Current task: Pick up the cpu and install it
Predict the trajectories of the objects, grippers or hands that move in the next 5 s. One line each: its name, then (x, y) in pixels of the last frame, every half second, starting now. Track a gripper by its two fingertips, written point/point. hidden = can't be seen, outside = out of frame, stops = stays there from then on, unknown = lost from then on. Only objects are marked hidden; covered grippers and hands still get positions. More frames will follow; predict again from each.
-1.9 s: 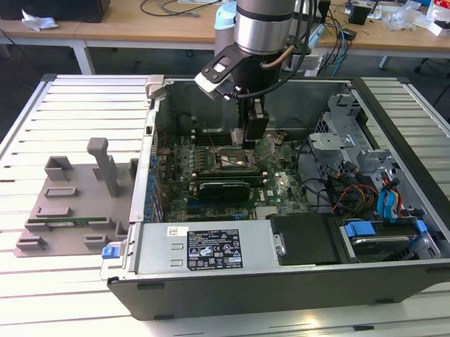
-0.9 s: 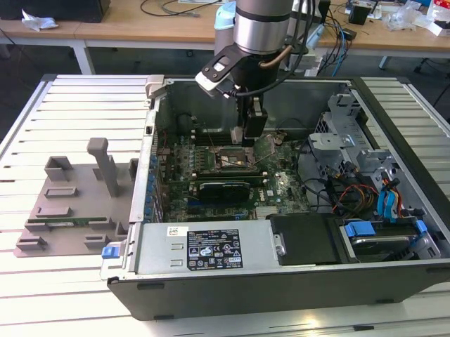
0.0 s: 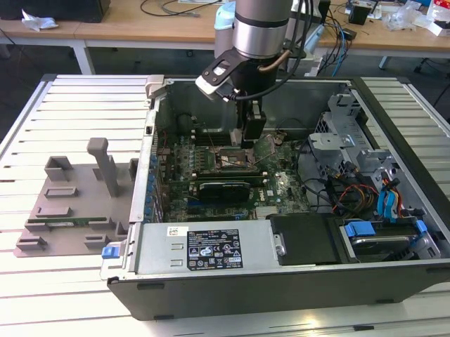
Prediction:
square silver CPU: (243, 136) (242, 137) (242, 137) (241, 138) (240, 140) (240, 141) (239, 142) (238, 144) (237, 145) (236, 147) (236, 148)
gripper: (245, 147)/(242, 132) (245, 147)/(241, 132) (244, 147)/(241, 133) (244, 149)/(240, 134) (243, 150)/(240, 135) (243, 151)/(240, 137) (242, 152)/(239, 138) (240, 154)/(237, 140) (239, 155)/(236, 141) stops

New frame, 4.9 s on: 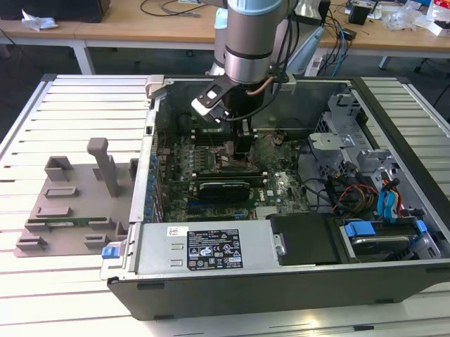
square silver CPU: (236, 148) (236, 150) (234, 152) (233, 154) stops
gripper: (238, 158)/(235, 144) (237, 160)/(234, 146) (235, 162)/(232, 148) (234, 165)/(231, 151) (234, 166)/(231, 152) (234, 167)/(231, 153) (234, 168)/(231, 151) (234, 166)/(231, 150) (234, 164)/(231, 148) (234, 161)/(232, 148) (233, 153)/(233, 149)

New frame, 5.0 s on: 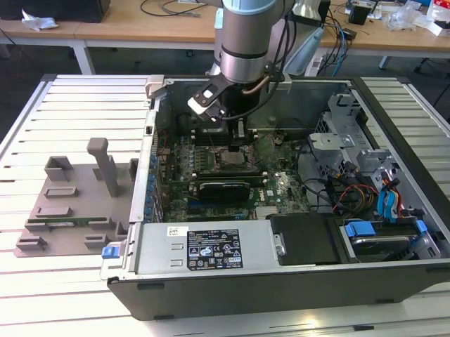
gripper: (233, 153)/(233, 149) (233, 148)/(233, 148) (234, 146)/(233, 145) (234, 143)/(234, 142) (234, 138)/(234, 138) (236, 126)/(236, 126) (236, 119)/(236, 119) (237, 115)/(237, 115) stops

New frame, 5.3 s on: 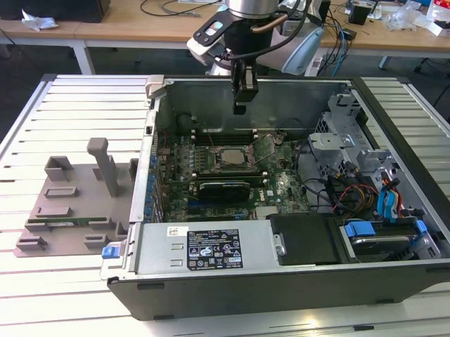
gripper: (238, 114)/(238, 114) (242, 114)/(242, 114) (251, 115)/(250, 114) (256, 115)/(256, 115) (265, 117)/(264, 117) (268, 120)/(268, 120) (269, 122)/(268, 121) (269, 124)/(269, 124) (269, 126)/(269, 126) (269, 129)/(269, 129) (270, 132)/(269, 132)

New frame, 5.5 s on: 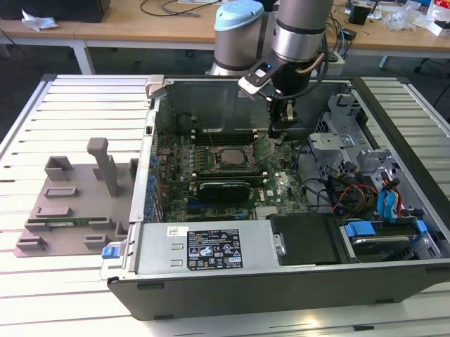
hinged metal CPU retention frame: (262, 149) (262, 149) (262, 149) (262, 149) (262, 149) (262, 149) (261, 148) (258, 147) (255, 146) (251, 145) (246, 147)
gripper: (272, 137)/(272, 136) (279, 141)/(279, 140) (280, 141)/(280, 141) (281, 140)/(281, 140) (279, 144)/(279, 143) (279, 144)/(279, 143) (276, 144)/(276, 143) (271, 144)/(270, 144) (266, 144)/(266, 144) (260, 144)/(260, 144) (254, 144)/(254, 144)

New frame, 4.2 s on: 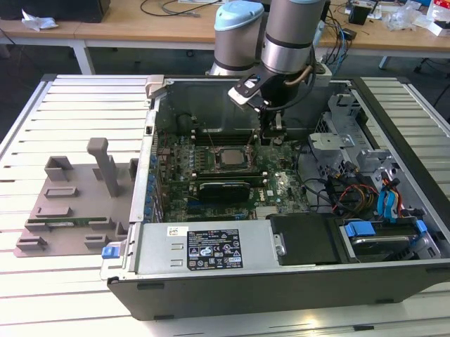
hinged metal CPU retention frame: (253, 145) (250, 145) (243, 149) (234, 156) stops
gripper: (264, 144)/(264, 144) (258, 144)/(258, 144) (252, 144)/(252, 144) (245, 144)/(245, 144) (240, 144)/(240, 144) (234, 145)/(234, 144) (228, 145)/(228, 145) (225, 146)/(225, 145) (224, 147)/(224, 146) (221, 148)/(221, 148) (219, 149)/(219, 149)

